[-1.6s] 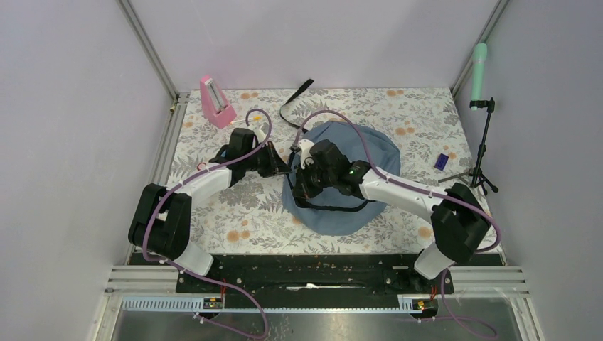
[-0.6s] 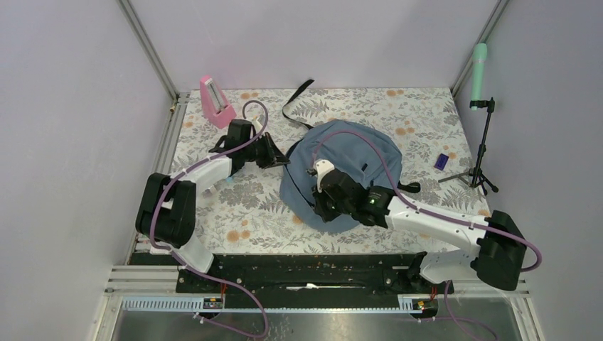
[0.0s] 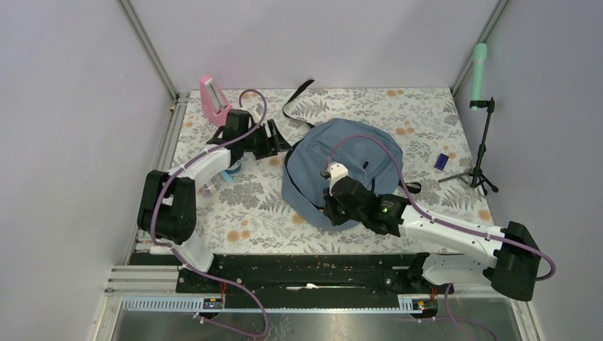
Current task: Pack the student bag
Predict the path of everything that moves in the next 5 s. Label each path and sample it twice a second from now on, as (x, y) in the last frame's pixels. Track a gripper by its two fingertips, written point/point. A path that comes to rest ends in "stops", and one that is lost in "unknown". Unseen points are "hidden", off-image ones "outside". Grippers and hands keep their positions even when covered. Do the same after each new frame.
robot's left gripper: (278, 152)/(291, 147) (268, 170)/(287, 166) (288, 199)/(305, 196) (297, 201)/(308, 199) (305, 198)/(305, 197) (296, 192)/(296, 192) (287, 188)/(287, 188) (286, 190)/(287, 190) (283, 187)/(301, 194) (320, 201)/(333, 224) (336, 199)/(345, 217)
robot's right gripper: (325, 212)/(325, 212) (319, 210)/(319, 210) (314, 209)/(314, 209) (314, 209)/(314, 209) (323, 211)/(323, 211) (339, 212)/(339, 212) (355, 203)/(355, 203) (361, 198)/(361, 198) (362, 206)/(362, 206) stops

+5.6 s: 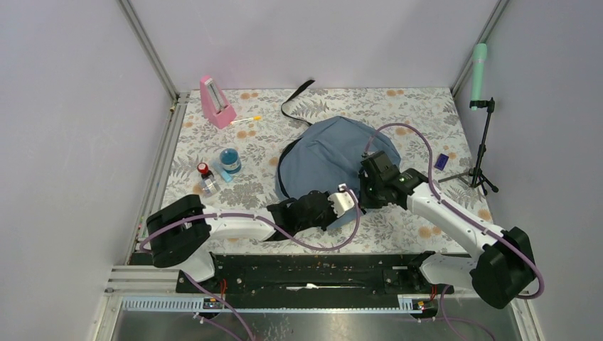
blue backpack: (336, 170) (333, 175) (328, 182) (324, 187) (323, 189) (323, 189) (323, 189) (324, 189) (326, 189) (327, 190) (329, 197)
robot's left gripper: (339, 211)/(340, 211) (330, 216)/(330, 217) (324, 221)/(324, 222) (308, 218)/(322, 239) (329, 213)/(346, 232) (329, 204)/(343, 218) (334, 202)/(344, 212) (341, 205)/(341, 205) (340, 206)/(340, 206) (339, 210)/(340, 210) (337, 220)/(337, 220)
robot's right gripper: (361, 205)/(361, 205) (366, 201)/(366, 201) (362, 204)/(362, 204) (359, 187)/(374, 191) (346, 186)/(355, 194) (344, 188)/(348, 191) (346, 189)/(346, 189) (347, 184)/(347, 184) (340, 179)/(340, 179) (334, 172)/(334, 172) (327, 157)/(327, 157)

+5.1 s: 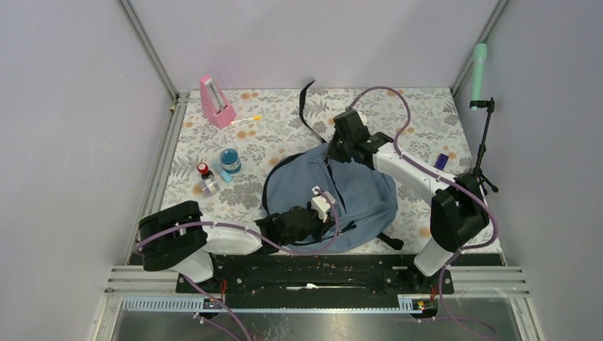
robot's left gripper: (336, 221)/(337, 222) (334, 223)/(334, 223) (326, 205)/(346, 220) (316, 188)/(340, 191) (324, 189)/(332, 190) (325, 190)/(326, 190) (324, 190)/(324, 190) (329, 188)/(329, 188) (331, 186)/(335, 186) (310, 178)/(331, 180) (258, 125)/(283, 126)
robot's right gripper: (326, 154)/(326, 154) (326, 151)/(326, 151) (326, 141)/(346, 144) (347, 162)/(367, 164) (351, 177)/(369, 177) (335, 193)/(353, 189) (337, 195)/(348, 191) (349, 184)/(349, 184) stops

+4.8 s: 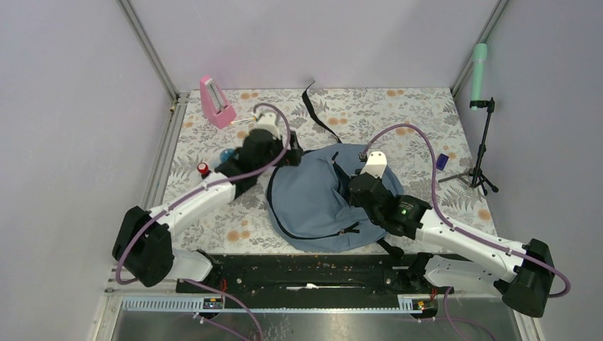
robot's left gripper: (277, 149)/(301, 150) (251, 102)/(274, 110) (242, 114)/(260, 126) (242, 112)/(256, 129) (242, 111)/(251, 126) (242, 118)/(251, 130) (239, 102)/(255, 115) (235, 101)/(250, 116) (233, 107)/(249, 123) (230, 121)/(247, 135) (231, 116)/(250, 120)

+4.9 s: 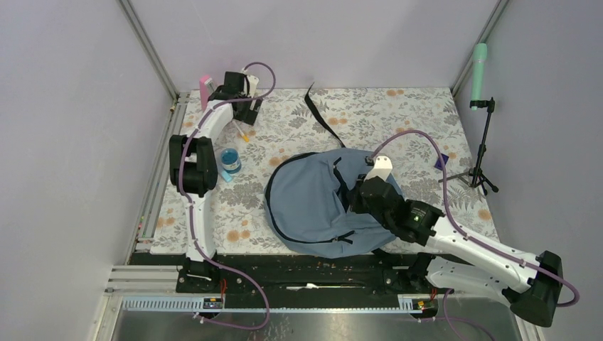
white pen with yellow cap: (240, 130) (240, 130) (240, 130) (241, 133) (253, 152) (255, 158) (257, 164) (253, 162) (292, 192) (331, 221) (344, 215)
robot's left gripper: (230, 114)/(249, 121) (227, 128)/(241, 125) (237, 137)/(247, 132) (244, 136)/(245, 136) (255, 159)/(257, 158) (258, 171)/(262, 170) (259, 172)/(260, 171) (256, 168)/(257, 168) (306, 212)/(307, 212) (326, 231)/(327, 232) (343, 228)/(345, 228)

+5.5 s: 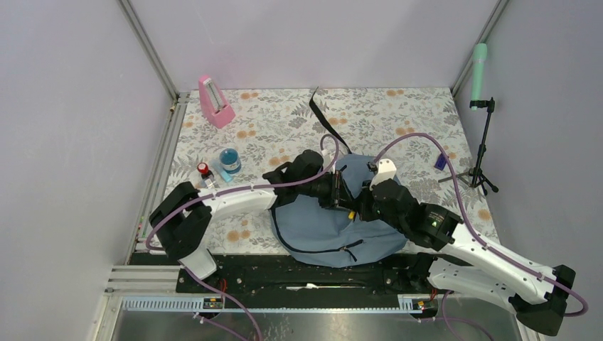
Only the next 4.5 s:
robot's left gripper: (355, 209)/(357, 209) (362, 201)/(363, 200) (347, 199)/(360, 196) (309, 175)/(329, 181) (219, 169)/(246, 162) (196, 192)/(218, 176) (200, 197)/(219, 181) (204, 193)/(215, 183) (204, 189)/(214, 179) (241, 185)/(253, 182)

